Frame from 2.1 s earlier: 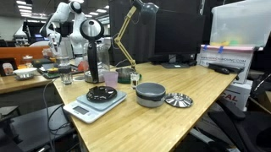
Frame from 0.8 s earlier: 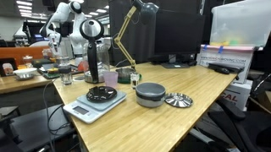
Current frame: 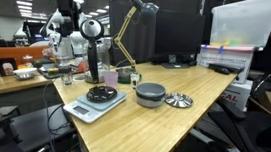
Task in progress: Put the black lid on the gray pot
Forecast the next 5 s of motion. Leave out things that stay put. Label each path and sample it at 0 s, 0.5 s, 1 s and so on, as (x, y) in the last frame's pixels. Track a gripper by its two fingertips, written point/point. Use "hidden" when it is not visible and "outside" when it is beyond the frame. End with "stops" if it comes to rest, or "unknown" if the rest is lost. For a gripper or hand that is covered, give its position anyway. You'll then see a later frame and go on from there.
black two-finger gripper: (66, 35)/(78, 32) (86, 55)/(97, 51) (88, 61)/(100, 57) (93, 77)/(105, 72) (98, 88)/(110, 81) (101, 89)/(112, 82) (100, 88)/(111, 81) (94, 90)/(106, 82) (91, 93)/(103, 86) (93, 93)/(101, 88) (98, 91)/(102, 88)

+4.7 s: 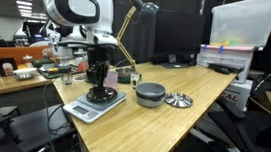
black lid: (102, 95) (104, 94) (116, 83) (128, 72) (140, 71) (144, 72) (146, 74) (150, 78) (153, 81) (154, 84) (155, 86)
black two-finger gripper: (96, 92)/(100, 89) (99, 90)/(103, 88) (112, 79)/(115, 78) (124, 68)/(127, 67) (136, 68)/(139, 66) (138, 69)/(141, 67) (141, 71)/(144, 70) (144, 75)/(148, 74) (147, 78)/(151, 78) (149, 82)/(154, 81) (150, 84)/(155, 83)

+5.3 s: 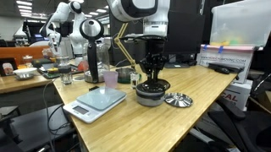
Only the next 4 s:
black two-finger gripper: (150, 84)/(155, 83) (149, 84)/(154, 83) (149, 80)/(154, 79) (147, 81)/(151, 80) (146, 81)/(150, 81) (144, 84)/(151, 83) (141, 80)/(154, 78) (138, 57)/(156, 55) (133, 53)/(152, 51)

